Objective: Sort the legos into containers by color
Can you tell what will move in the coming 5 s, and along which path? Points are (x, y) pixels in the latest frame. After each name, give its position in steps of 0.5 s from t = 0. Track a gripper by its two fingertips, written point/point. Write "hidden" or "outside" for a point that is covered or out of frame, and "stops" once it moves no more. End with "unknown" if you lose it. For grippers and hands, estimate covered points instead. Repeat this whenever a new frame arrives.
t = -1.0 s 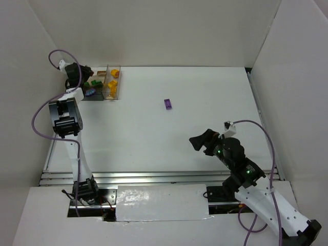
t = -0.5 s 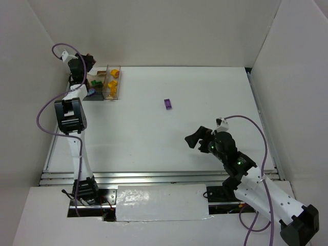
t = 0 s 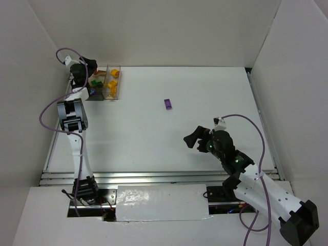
purple lego brick: (168, 104) (168, 104) (168, 104) (168, 104) (168, 104) (143, 99) (116, 95) (89, 90) (86, 90) (86, 90) (84, 92)
robot's left gripper: (88, 68)/(94, 61) (91, 60)/(101, 51) (158, 75)/(173, 71) (160, 98)/(173, 96) (160, 102)/(172, 100) (162, 106)/(168, 105) (104, 74)/(109, 69) (83, 92)/(85, 87) (85, 92)/(87, 86) (81, 94)/(84, 86) (81, 93)/(85, 83)
robot's right gripper: (185, 138)/(199, 141) (186, 136)/(200, 140) (202, 130)/(215, 138) (203, 136)/(215, 141) (202, 138)/(215, 142) (202, 138)/(215, 142) (201, 140)/(214, 143) (199, 141)/(212, 144) (197, 142)/(210, 145) stops

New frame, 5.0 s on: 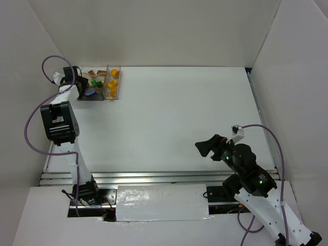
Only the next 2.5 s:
robot's left gripper: (81, 93)/(85, 83) (85, 81)/(96, 68) (94, 108)/(113, 102) (66, 131)/(86, 125) (57, 137)/(77, 131) (59, 138)/(79, 131)
robot's right gripper: (196, 143)/(210, 146) (197, 141)/(211, 143) (221, 127)/(238, 128) (246, 137)/(263, 138) (245, 139)/(262, 139) (241, 139)/(258, 139)

